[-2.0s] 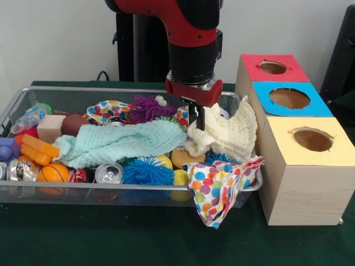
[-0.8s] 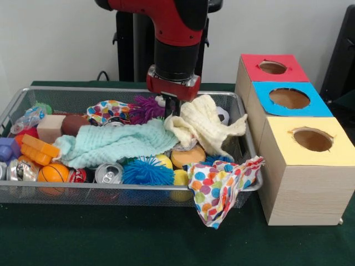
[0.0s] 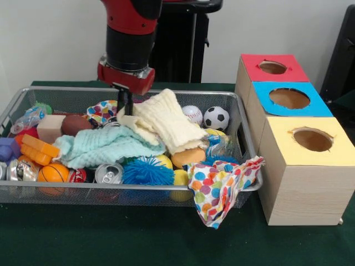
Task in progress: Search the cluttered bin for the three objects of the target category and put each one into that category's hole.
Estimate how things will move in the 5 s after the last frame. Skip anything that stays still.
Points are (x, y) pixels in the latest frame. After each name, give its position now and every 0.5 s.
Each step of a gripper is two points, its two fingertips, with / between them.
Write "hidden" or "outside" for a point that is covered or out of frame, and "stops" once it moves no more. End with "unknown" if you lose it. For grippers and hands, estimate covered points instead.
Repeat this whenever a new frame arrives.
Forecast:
cream knitted cloth: (162, 121) (134, 117) (107, 115) (109, 116) stops
mint green cloth: (108, 146) (104, 147) (100, 146) stops
gripper: (124, 116)/(124, 116) (91, 121)/(91, 121) (64, 125)/(61, 124) (72, 127)/(55, 121) (106, 115)/(88, 110) (150, 110)/(130, 105) (187, 127)/(167, 124) (204, 138)/(185, 135) (206, 136)/(188, 133) (204, 131)/(185, 127) (194, 137)/(176, 132)

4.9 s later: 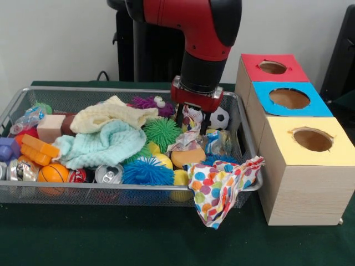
cream knitted cloth: (111, 116) (111, 116) (109, 116) (99, 115) (90, 114) (88, 114) (91, 111) (97, 111) stops
mint green cloth: (101, 145) (101, 145) (101, 145) (97, 144) (94, 143) (92, 143) (92, 143) (94, 144) stops
crumpled polka-dot paper: (187, 130) (180, 133) (169, 135) (156, 130) (148, 124) (145, 121) (147, 117) (157, 122) (162, 126) (163, 127) (170, 132)
green spiky toy with eyes: (163, 132) (160, 132) (154, 131) (138, 126) (124, 121) (119, 120) (124, 119) (136, 121) (141, 123) stops
gripper: (195, 133)/(178, 129) (184, 142)/(174, 139) (167, 148)/(167, 148) (148, 144)/(148, 144) (128, 133)/(128, 133) (122, 133)/(121, 133) (130, 128)/(113, 122) (141, 106)/(123, 101) (149, 99)/(130, 94) (166, 102)/(147, 97) (185, 108)/(167, 104)

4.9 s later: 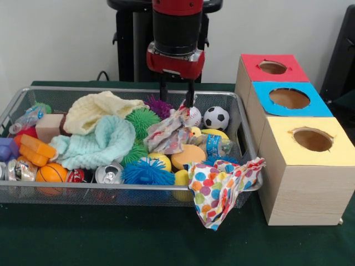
cream knitted cloth: (99, 111) (99, 111) (99, 111) (99, 111) (99, 111) (98, 111) (92, 111) (90, 110) (92, 110) stops
mint green cloth: (96, 144) (96, 144) (96, 144) (96, 144) (96, 144) (95, 144) (92, 144) (85, 144) stops
crumpled polka-dot paper: (169, 131) (174, 132) (175, 135) (171, 138) (163, 140) (159, 139) (146, 134) (121, 123) (97, 122) (85, 122) (79, 123)
green spiky toy with eyes: (143, 124) (144, 124) (144, 124) (144, 124) (143, 124) (140, 125) (130, 120) (123, 111) (134, 121) stops
gripper: (183, 107)/(164, 103) (198, 114)/(179, 110) (206, 121)/(188, 117) (183, 140)/(167, 135) (159, 145)/(159, 145) (153, 151)/(153, 151) (141, 135)/(141, 135) (133, 111)/(133, 111) (112, 107)/(112, 107) (94, 111)/(79, 103) (93, 104)/(77, 96)

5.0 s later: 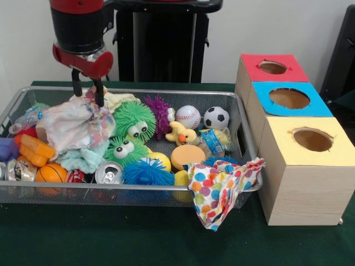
mint green cloth: (84, 145) (87, 145) (90, 144) stops
crumpled polka-dot paper: (79, 123) (113, 123) (143, 125) (159, 132) (159, 132) (165, 136) (169, 134) (170, 129) (170, 127) (166, 135) (166, 135)
gripper: (92, 105)/(76, 97) (116, 91)/(97, 84) (156, 78)/(135, 72) (185, 89)/(163, 84) (184, 122)/(164, 116) (182, 138)/(163, 133) (184, 136)/(166, 130) (185, 128)/(167, 123) (186, 117)/(167, 112) (189, 119)/(170, 113) (192, 120)/(173, 114)

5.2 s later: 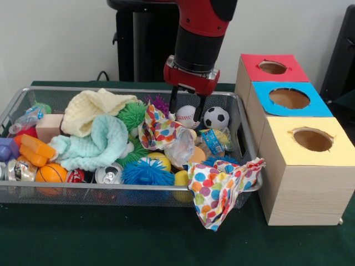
crumpled polka-dot paper: (166, 135) (166, 135) (173, 138) (174, 140) (175, 140) (175, 140) (175, 140) stops
yellow plush duck: (180, 134) (180, 134) hidden (182, 133) (184, 133) (184, 129) (181, 115) (180, 91) (179, 89) (202, 74) (231, 61)
gripper: (190, 120)/(172, 114) (182, 127)/(165, 121) (181, 138)/(163, 132) (182, 144)/(165, 139) (187, 146)/(170, 140) (182, 145)/(181, 145) (177, 126)/(176, 126) (176, 103)/(176, 103) (175, 101)/(174, 101) (196, 88)/(196, 88) (234, 71)/(234, 71)

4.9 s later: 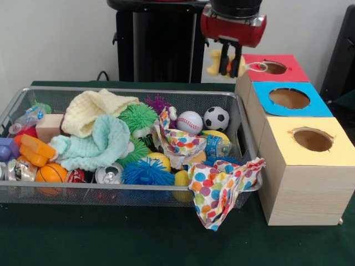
yellow plush duck: (226, 64) (251, 51) (253, 55) (257, 57) (265, 55) (273, 55) (274, 58) stops
gripper: (226, 75)/(225, 75) (250, 61)/(249, 61) (253, 64)/(252, 64) (255, 68)/(254, 68) (265, 64)/(265, 64) (274, 64)/(274, 64) (282, 68)/(267, 65) (287, 64)/(269, 60) (290, 52)/(272, 48) (289, 47)/(270, 44) (279, 42)/(277, 42)

